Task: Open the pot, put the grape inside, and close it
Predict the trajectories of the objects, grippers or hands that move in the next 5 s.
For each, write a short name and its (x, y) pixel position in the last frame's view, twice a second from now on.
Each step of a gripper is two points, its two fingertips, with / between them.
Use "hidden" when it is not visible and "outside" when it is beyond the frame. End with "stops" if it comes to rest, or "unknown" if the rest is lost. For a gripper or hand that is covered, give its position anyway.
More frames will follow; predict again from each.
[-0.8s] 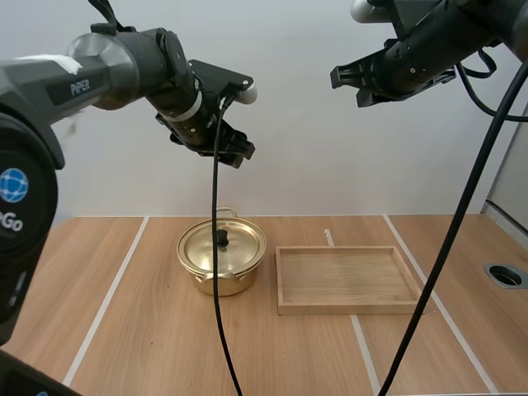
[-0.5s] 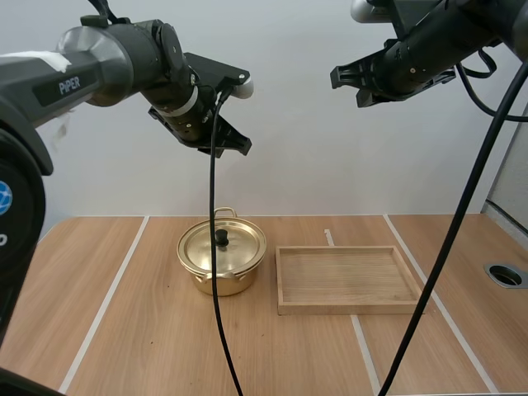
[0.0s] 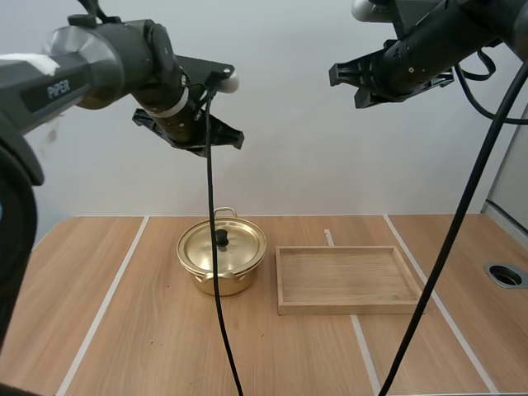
robot's left gripper: (203, 150)/(203, 150) (149, 149)/(149, 149) (144, 201)/(145, 201) (148, 245)/(148, 245) (147, 243)/(147, 243) (147, 243)/(147, 243) (147, 242)/(147, 242) (132, 212)/(132, 212) (148, 273)/(148, 273) (151, 280)/(151, 280) (151, 280)/(151, 280)
robot's right gripper: (361, 97)/(361, 97) (357, 99)/(357, 99) (365, 195)/(365, 195) (373, 240)/(373, 240) (377, 235)/(377, 235) (372, 246)/(373, 246) (371, 260)/(371, 260) (376, 268)/(376, 268) (372, 290)/(372, 290) stops

